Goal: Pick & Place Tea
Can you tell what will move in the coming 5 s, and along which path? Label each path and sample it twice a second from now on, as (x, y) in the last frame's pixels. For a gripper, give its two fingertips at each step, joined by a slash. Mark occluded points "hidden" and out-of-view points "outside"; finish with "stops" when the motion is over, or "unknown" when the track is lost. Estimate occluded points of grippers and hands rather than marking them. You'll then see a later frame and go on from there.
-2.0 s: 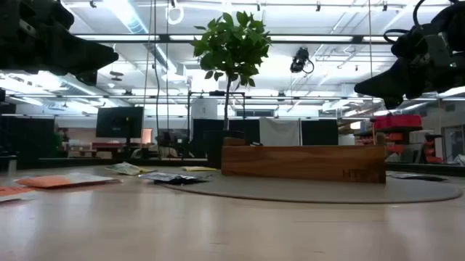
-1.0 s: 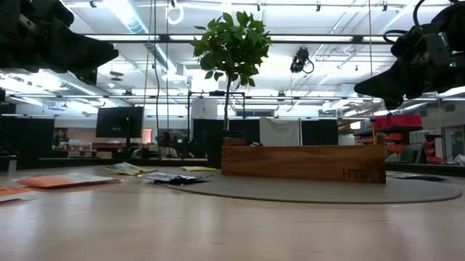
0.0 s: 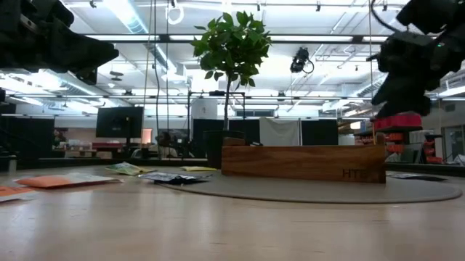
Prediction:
black tea packet: (416, 177) (415, 177) (414, 177) (408, 168) (401, 157) (381, 140) (343, 114) (304, 87) (277, 71) (267, 70) (265, 70)
robot's left gripper: (117, 54)/(113, 49) (117, 55)/(113, 49) (117, 55)/(113, 50) (117, 55)/(113, 50) (117, 55)/(113, 50) (121, 54)/(118, 48) (130, 55)/(128, 49) (161, 56)/(161, 49) (211, 70)/(216, 63) (243, 65)/(250, 58) (256, 65)/(263, 58)
robot's right gripper: (375, 109)/(380, 121) (397, 155)/(406, 158) (410, 181)/(416, 179) (410, 182)/(412, 181) (403, 168)/(403, 168) (363, 124)/(363, 124) (319, 89)/(319, 89) (292, 68)/(292, 68) (270, 65)/(270, 65) (265, 63)/(265, 63) (264, 62)/(264, 62)

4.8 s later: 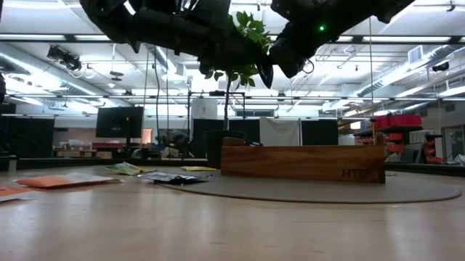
black tea packet: (265, 70) (266, 70) (262, 73) (263, 77) (266, 74) (269, 73) (271, 73) (304, 87) (335, 104) (343, 120) (347, 136)
robot's left gripper: (255, 59)/(262, 51) (255, 69)/(260, 64) (255, 74)/(255, 73) (252, 85)/(253, 85) (256, 77)/(256, 77) (257, 77)/(257, 77) (257, 76)/(257, 76) (253, 83)/(255, 82) (227, 80)/(228, 79) (215, 76)/(216, 74) (215, 76)/(216, 74)
robot's right gripper: (265, 62)/(265, 62) (264, 62)/(264, 62) (262, 63)/(263, 61) (285, 57)/(286, 53) (287, 67)/(282, 63) (284, 65)/(280, 62) (282, 68)/(281, 68) (315, 82)/(315, 82) (348, 93)/(348, 93) (354, 123)/(354, 123) (352, 130)/(352, 130)

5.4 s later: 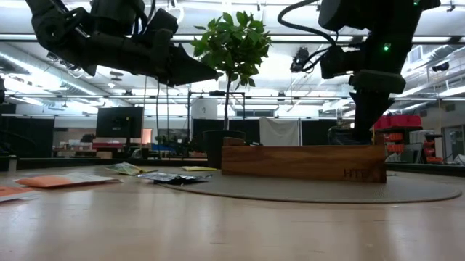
orange tea packet: hidden hidden hidden hidden hidden hidden hidden hidden (459, 149) (437, 44) (336, 17)
robot's left gripper: (215, 76)/(216, 74) (215, 76)/(216, 74) (215, 76)/(216, 75) (215, 77)/(216, 75) (215, 77)/(216, 75) (214, 80)/(215, 78) (214, 82)/(215, 79) (214, 83)/(215, 80) (216, 72)/(216, 69) (209, 15)/(205, 11) (200, 2)/outside
robot's right gripper: (356, 139)/(356, 138) (358, 140)/(358, 136) (350, 106)/(352, 104) (385, 74)/(368, 81) outside outside outside outside outside outside (364, 5)/(364, 5)

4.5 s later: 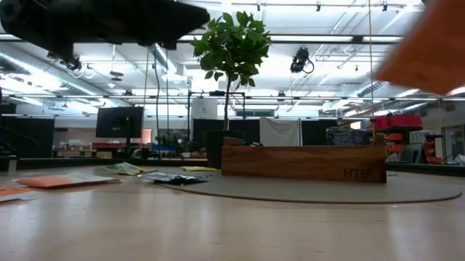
orange tea packet: (437, 44) (336, 17) (297, 27) (266, 30) (252, 23) (253, 27) (257, 38) (256, 59) (257, 56) (259, 53) (265, 62)
robot's left gripper: (209, 15)/(205, 11) (200, 2)/outside (227, 21)/(221, 20) (226, 24)/(219, 23) (230, 32)/(225, 31) (230, 41)/(229, 41) (235, 55)/(235, 55) (233, 79)/(233, 79) (235, 72)/(235, 72) stops
robot's right gripper: outside (364, 5)/(364, 5) (305, 17)/(305, 17) (284, 11)/(284, 11) (272, 3)/(272, 3) (284, 27)/(280, 31) (310, 80)/(305, 83) (299, 55)/(293, 58) (277, 30)/(272, 36) (274, 36)/(271, 39) (281, 47)/(280, 48)

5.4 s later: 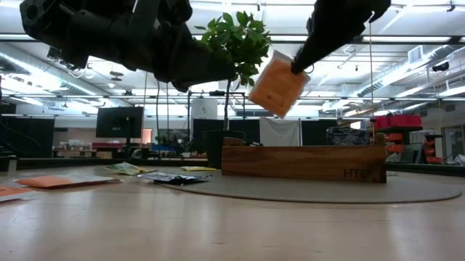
orange tea packet: (280, 83) (298, 102) (297, 118) (299, 138) (302, 151) stops
robot's left gripper: (235, 77)/(235, 73) (231, 87)/(231, 84) stops
robot's right gripper: (295, 73)/(295, 73) (307, 88)/(307, 88) (304, 98)/(304, 98) (303, 124)/(303, 124) (303, 130)/(303, 130) (347, 113)/(344, 115) (436, 82)/(419, 87) outside outside outside outside

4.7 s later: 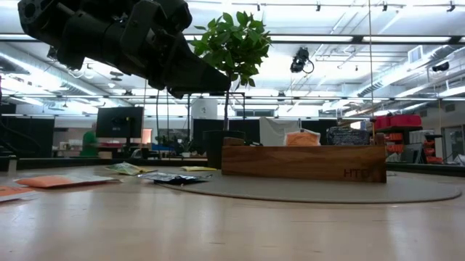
white and orange Tazo tea packet: hidden hidden hidden hidden hidden hidden hidden hidden hidden (450, 144) (418, 131)
robot's left gripper: (230, 87)/(230, 84) (230, 87)/(230, 84) (230, 87)/(230, 84) (230, 87)/(230, 84) (230, 87)/(230, 84) (233, 77)/(233, 72) (250, 65)/(250, 58) (342, 97)/(347, 90) (381, 72)/(388, 58) (373, 95)/(391, 66) (367, 106)/(385, 81)
robot's right gripper: outside outside outside outside outside outside outside outside outside outside (412, 85)/(412, 85)

